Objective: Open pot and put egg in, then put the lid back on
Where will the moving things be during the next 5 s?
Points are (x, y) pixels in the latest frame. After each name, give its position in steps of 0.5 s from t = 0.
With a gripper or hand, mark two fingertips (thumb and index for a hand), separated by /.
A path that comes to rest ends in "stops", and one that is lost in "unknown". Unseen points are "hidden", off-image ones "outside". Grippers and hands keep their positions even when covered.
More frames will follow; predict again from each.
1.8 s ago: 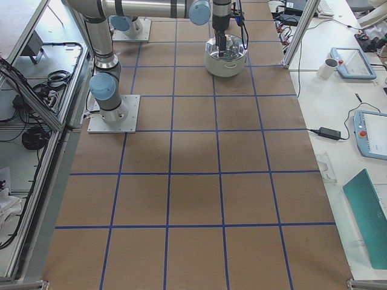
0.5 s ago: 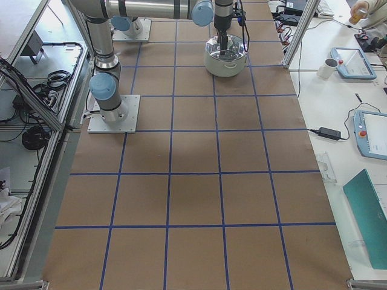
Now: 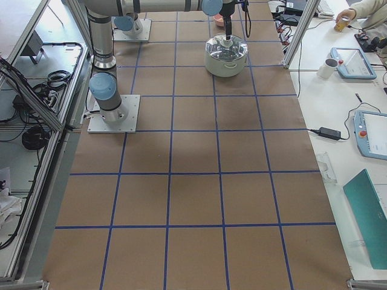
glass pot lid: (226, 47) (226, 47) (226, 47) (226, 47) (226, 47) (226, 44) (225, 40) (224, 45) (223, 53) (223, 57) (222, 60)
human hand: (346, 19)/(337, 21) (351, 15)/(344, 17) (357, 11)/(352, 12) (361, 9)/(357, 10) (359, 14)/(355, 15) outside outside outside outside outside outside
robot's left gripper: outside outside outside/(231, 6) (225, 6)/(226, 14) (222, 11)/(222, 18) (222, 12)/(222, 19) (222, 12)/(222, 19) (221, 13)/(222, 20) (221, 15)/(221, 22) stops
robot's right gripper: (226, 28)/(228, 40) (231, 29)/(232, 40) (232, 35)/(233, 46) (230, 35)/(231, 45) (229, 36)/(231, 46) (229, 38)/(230, 44) (227, 32)/(228, 38) (226, 31)/(228, 37) (227, 42)/(229, 48) (226, 49)/(227, 56) (226, 50)/(227, 56)

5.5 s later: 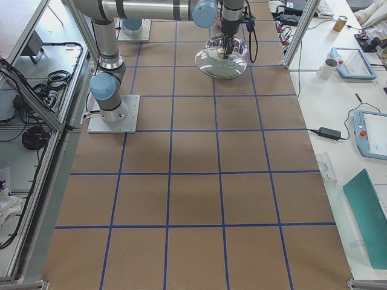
glass pot lid: (221, 62) (220, 63) (220, 63) (220, 64) (219, 64) (219, 65) (219, 65) (218, 65) (219, 62) (220, 55) (222, 49)
robot's left gripper: (221, 20)/(221, 23) (221, 14)/(222, 18) (220, 5)/(221, 8) (224, 14)/(227, 17) (228, 32)/(231, 35) (226, 49)/(228, 53) (223, 55)/(226, 59) (223, 52)/(227, 58) (220, 38)/(225, 45) (207, 15)/(211, 22) outside
robot's right gripper: (225, 52)/(226, 59) (225, 53)/(226, 60) (224, 53)/(226, 60) (224, 54)/(225, 61) (224, 54)/(225, 61) (223, 55)/(224, 61) (223, 54)/(224, 61) (223, 55)/(224, 61) (223, 54)/(224, 60) (222, 47)/(224, 54) (223, 40)/(225, 46)

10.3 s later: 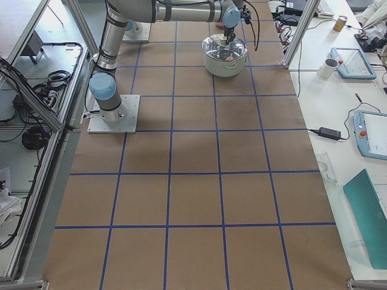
robot's right gripper: (225, 38)/(227, 44) (227, 37)/(229, 43) (227, 38)/(229, 44) (229, 38)/(231, 44) (230, 39)/(232, 45) (230, 39)/(231, 45) (228, 38)/(230, 45) (228, 37)/(230, 43) (227, 29)/(231, 41) (225, 30)/(228, 42) (222, 41)/(223, 53)

